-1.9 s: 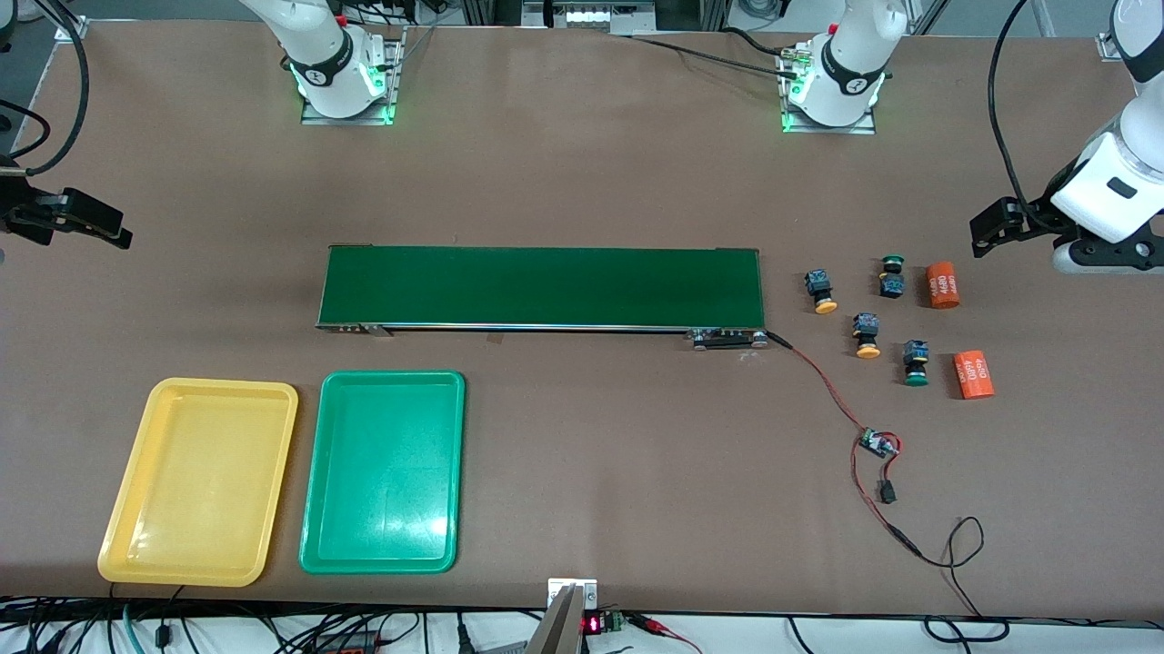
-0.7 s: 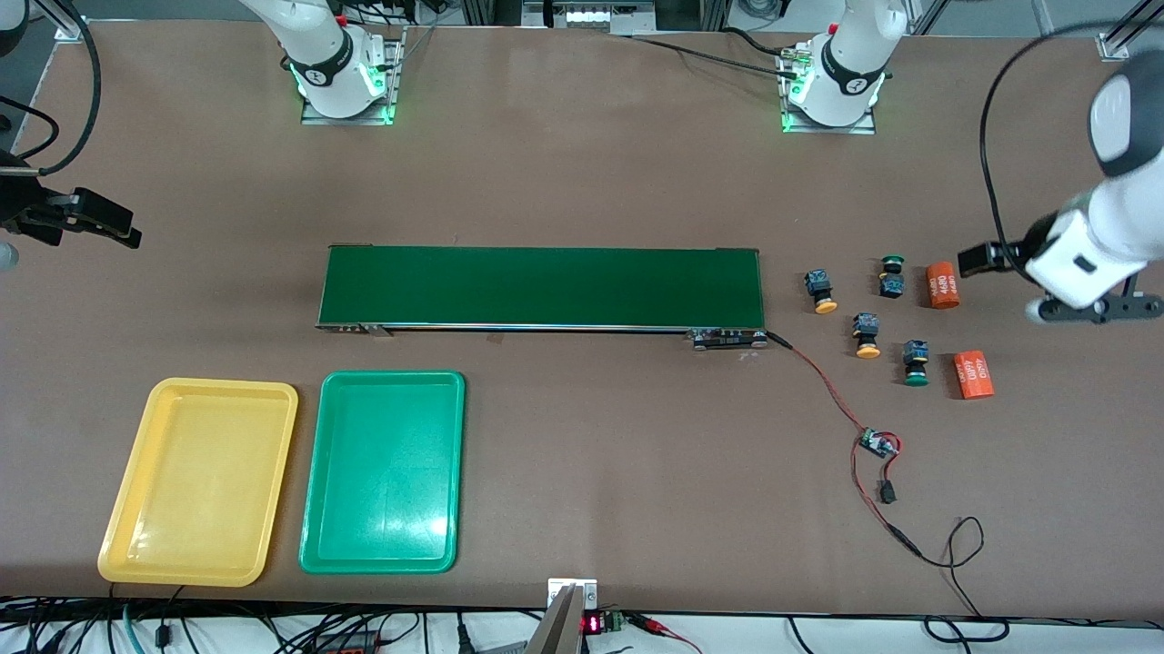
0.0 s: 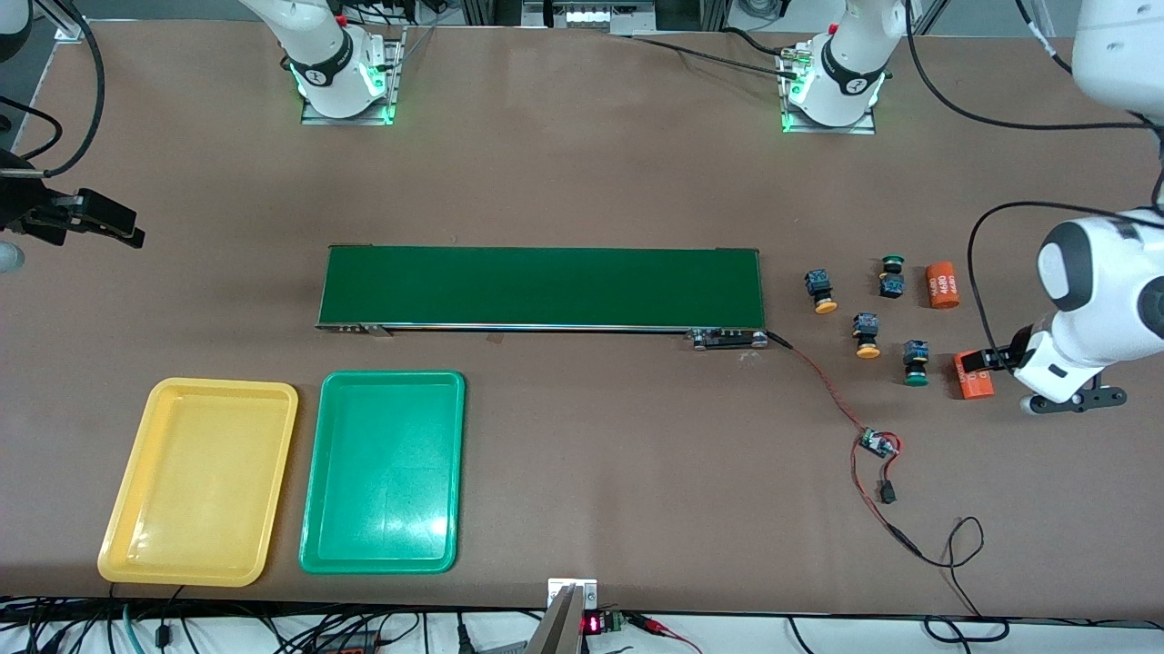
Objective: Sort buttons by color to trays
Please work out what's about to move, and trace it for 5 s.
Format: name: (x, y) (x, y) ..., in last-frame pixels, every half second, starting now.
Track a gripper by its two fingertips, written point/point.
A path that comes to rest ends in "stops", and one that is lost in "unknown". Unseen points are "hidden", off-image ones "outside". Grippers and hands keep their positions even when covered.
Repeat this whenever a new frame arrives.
orange cylinder: (973, 374) (973, 374) (975, 374) (908, 351) hidden (715, 292) (705, 289) (695, 286) (685, 285) (674, 283) (663, 283)
robot's left gripper: (968, 369)/(1021, 362) (950, 376)/(991, 371) (957, 377)/(984, 375) (906, 341)/(934, 347) (805, 312)/(821, 335) (724, 280)/(729, 307) (711, 272)/(715, 309) (744, 267)/(763, 315) (828, 306)/(874, 337) (884, 334)/(938, 343) (895, 357)/(944, 364)
robot's right gripper: (66, 238)/(138, 241) (64, 223)/(137, 226) (64, 222)/(136, 225) (59, 221)/(131, 225) (57, 221)/(129, 225) (53, 222)/(125, 226) (56, 226)/(128, 230) (56, 226)/(129, 229) (57, 225)/(129, 229) (58, 219)/(130, 222) (50, 215)/(124, 219)

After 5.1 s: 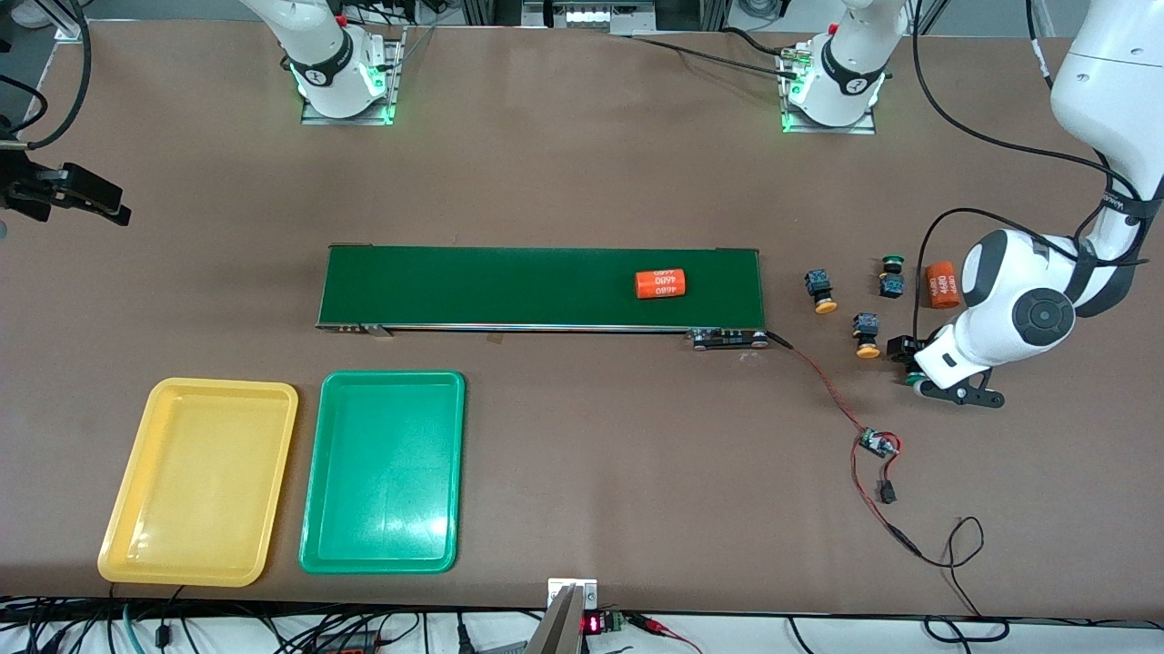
orange cylinder: (660, 283) (648, 283) (638, 283) (628, 283) (618, 283) (606, 283) (596, 283) (583, 283) (574, 283) (564, 283) (553, 283)
green push button: (917, 362) (917, 362) hidden hidden hidden (677, 285) (668, 285) (656, 285) (646, 285) (635, 285) (625, 285)
green push button: (891, 276) (891, 276) (891, 276) (891, 276) (891, 276) (891, 276) hidden (891, 276) (891, 276) (859, 281) (821, 286)
robot's left gripper: (895, 356)/(943, 363) (905, 352)/(923, 355) (873, 330)/(892, 335) (751, 291)/(769, 294) (680, 276)/(697, 278) (680, 282)/(726, 282) (792, 316)/(846, 311) (849, 288)/(900, 287) (863, 282)/(909, 284) (872, 280)/(901, 282) (871, 289)/(893, 291)

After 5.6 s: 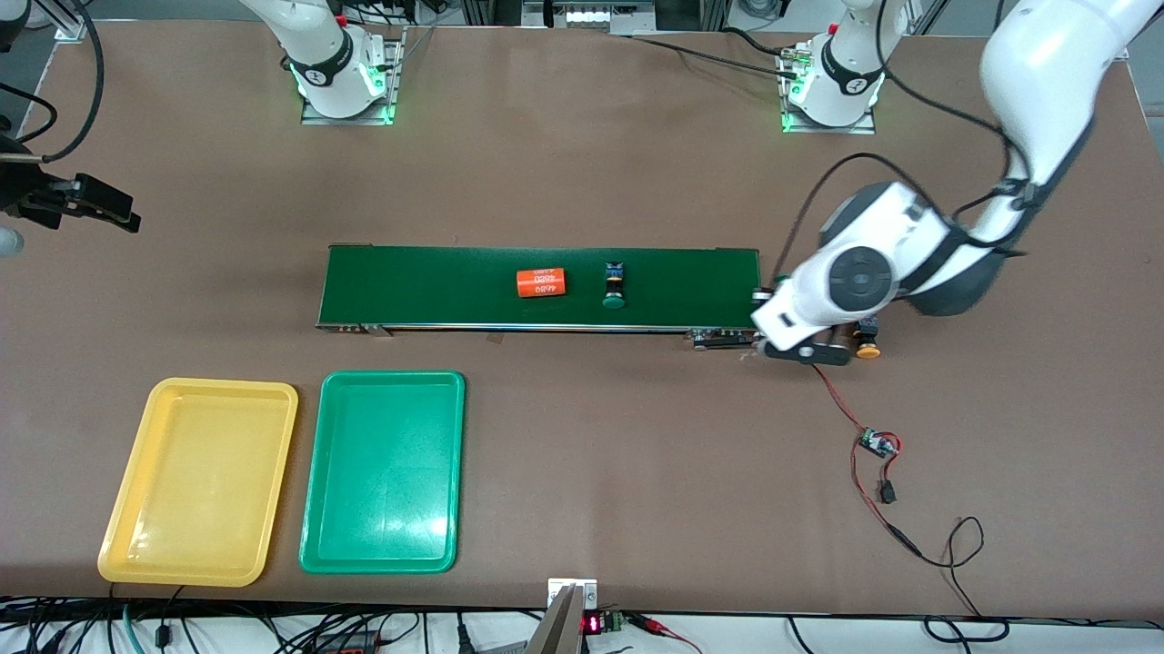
orange cylinder: (540, 283) (529, 283) (519, 283) (509, 282) (498, 282) (488, 282) (478, 282) (467, 282) (457, 282) (448, 282) (438, 282)
green push button: (613, 285) (602, 285) (592, 285) (583, 285) (571, 285) (561, 285) (550, 283) (540, 283) (530, 283) (519, 283) (509, 283)
green push button: (778, 292) hidden (675, 285) (668, 285) (657, 285) (646, 285) (636, 285) (625, 285) (615, 285) (605, 285) (594, 285)
robot's left gripper: (773, 303)/(796, 305) (679, 294)/(701, 295) (672, 301)/(720, 299) (771, 315)/(828, 309) (890, 329)/(950, 334) (948, 321)/(1007, 330) (944, 308)/(995, 317) (920, 287)/(964, 295) (932, 289)/(956, 293) (917, 301)/(942, 310) (797, 290)/(818, 308)
robot's right gripper: (61, 222)/(134, 226) (46, 225)/(120, 230) (52, 228)/(126, 232) (49, 227)/(122, 231) (51, 230)/(125, 234) (54, 232)/(128, 236) (84, 252)/(154, 254) (225, 302)/(288, 297) (362, 291)/(417, 283) (427, 283)/(480, 277) (465, 284)/(515, 283)

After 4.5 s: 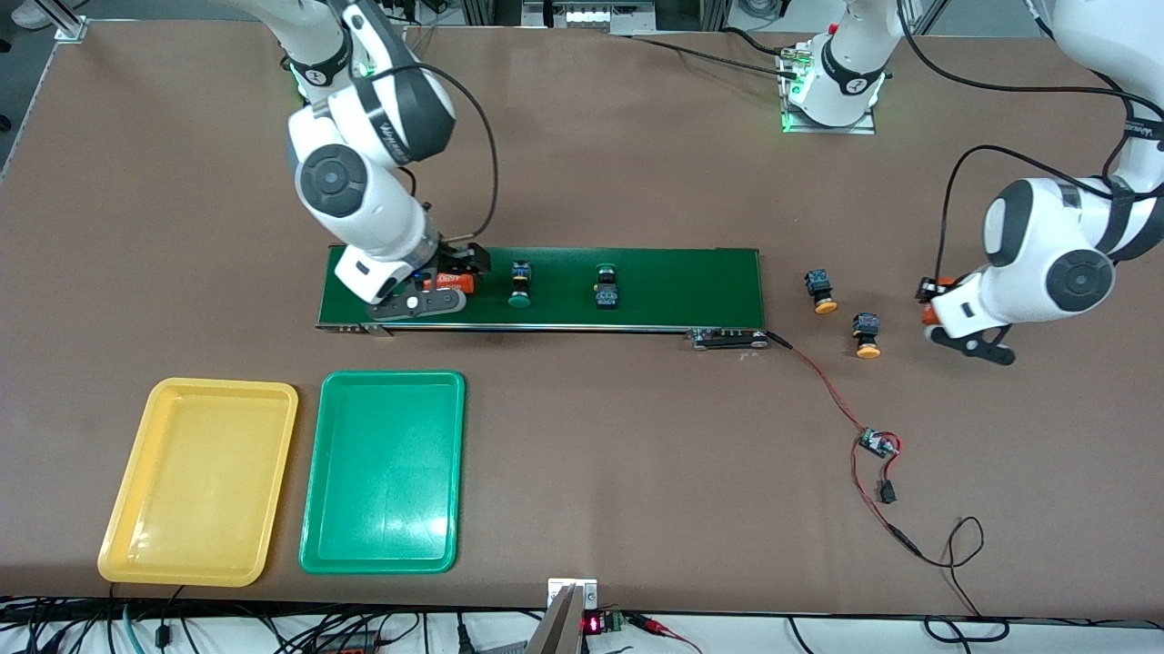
orange cylinder: (449, 282) (439, 282) (427, 282) (417, 282) (407, 281) (402, 280) hidden hidden hidden (355, 280) (342, 280)
orange cylinder: (937, 302) hidden (725, 284) (695, 282) (681, 282) (671, 282) (660, 283) (650, 283) (639, 283) (628, 283) (617, 283)
green push button: (520, 283) (510, 283) (500, 283) hidden hidden (410, 352) (376, 387) (357, 407) (355, 411) stops
green push button: (606, 285) (595, 285) (585, 285) (575, 285) (565, 285) (554, 285) (542, 285) (531, 285) (520, 284) (510, 284) (500, 283)
yellow push button: (820, 291) hidden (820, 291) (820, 291) (820, 291) hidden hidden (818, 290) (813, 288) (808, 286) (757, 287)
robot's left gripper: (924, 299)/(949, 307) (809, 292)/(829, 309) (723, 270)/(734, 293) (697, 267)/(703, 297) (739, 281)/(763, 328) (833, 294)/(879, 323) (826, 276)/(874, 282) (808, 289)/(851, 279) (809, 291)/(831, 286) (796, 281)/(816, 277) (750, 282)/(771, 281)
robot's right gripper: (421, 283)/(475, 276) (464, 284)/(515, 283) (467, 285)/(516, 284) (472, 289)/(503, 291) (468, 301)/(485, 303) (385, 361)/(403, 365) (357, 407)/(374, 410) (345, 420)/(363, 422) (325, 425)/(371, 428) (349, 364)/(402, 369) (429, 299)/(481, 307)

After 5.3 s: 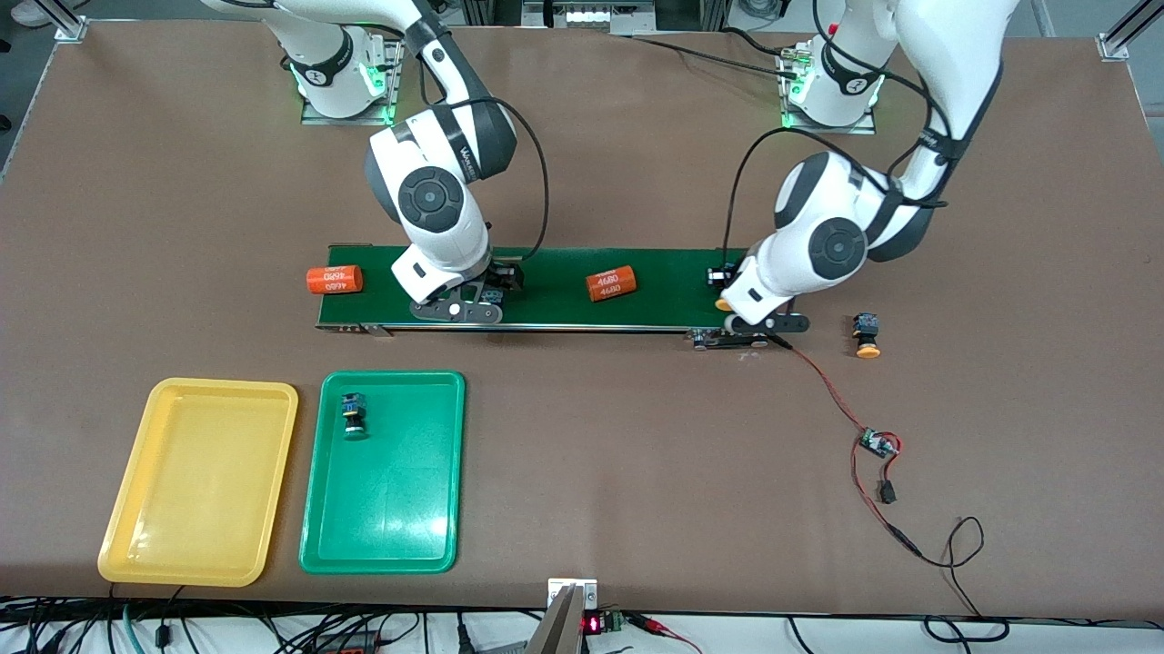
orange cylinder: (333, 280) (310, 291) (286, 303) (267, 312) (267, 312) (267, 312) (267, 312) (267, 312) hidden (267, 312) (267, 312)
orange cylinder: (611, 283) (600, 283) (589, 283) (578, 283) (566, 283) (555, 283) (544, 283) (533, 283) (522, 283) (510, 282) (499, 282)
green push button: (495, 283) hidden hidden hidden hidden (393, 361) (389, 401) (391, 420) stops
yellow push button: (724, 289) (710, 288) (697, 288) (683, 287) (672, 287) (661, 287) (650, 287) (639, 287) (628, 287) (617, 287) (607, 287)
yellow push button: (868, 334) (868, 334) (868, 334) (868, 334) (868, 334) (869, 334) (824, 325) hidden (711, 291) (705, 291) (696, 291)
robot's left gripper: (715, 283)/(735, 283) (695, 284)/(732, 284) (802, 306)/(853, 299) (857, 327)/(909, 332) (847, 327)/(893, 333) (853, 322)/(873, 325) (828, 313)/(850, 316) (729, 281)/(750, 284) (703, 277)/(738, 281) (783, 294)/(839, 297) (905, 258)/(971, 256)
robot's right gripper: (451, 284)/(502, 289) (446, 275)/(496, 280) (445, 285)/(493, 290) (443, 297)/(469, 299) (445, 311)/(467, 313) (378, 375)/(401, 376) (377, 415)/(398, 416) (375, 434)/(399, 435) (344, 427)/(397, 430) (283, 381)/(340, 386) (154, 336)/(216, 344)

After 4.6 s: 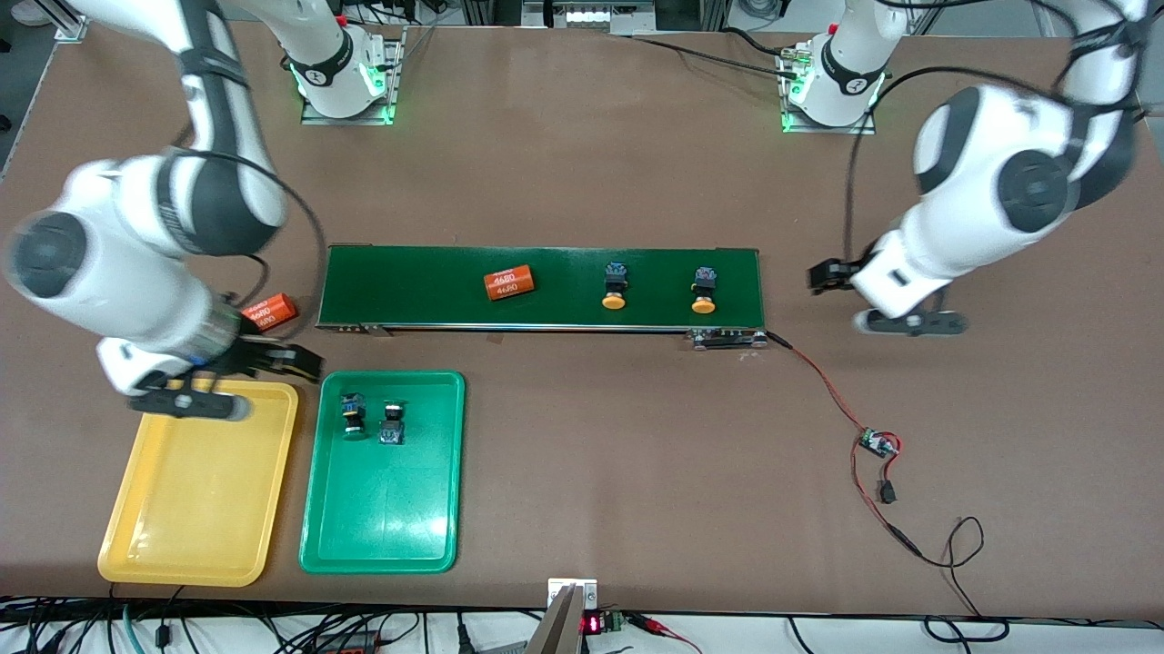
orange cylinder: (507, 282) (497, 282) (486, 282) (477, 282) (467, 282) (457, 282) (447, 282) (436, 282) (425, 282) (414, 282) (402, 282)
yellow push button: (615, 287) (604, 287) (594, 287) (583, 287) (573, 287) (563, 287) (553, 285) (542, 285) (532, 285) (521, 285) (509, 285)
yellow push button: (704, 291) (694, 291) (683, 291) (672, 291) (662, 291) (652, 291) (642, 291) (631, 290) (621, 289) (610, 289) (598, 289)
robot's left gripper: (815, 289)/(872, 291) (922, 249)/(991, 246) (965, 212)/(1041, 210) stops
robot's right gripper: (256, 372)/(314, 378) (139, 328)/(202, 336) (100, 310)/(167, 317) (58, 260)/(128, 267) (82, 263)/(150, 268) (86, 265)/(154, 270) (87, 270)/(154, 275) (92, 273)/(159, 278) (146, 284)/(212, 283) (216, 309)/(277, 306) (318, 301)/(372, 299)

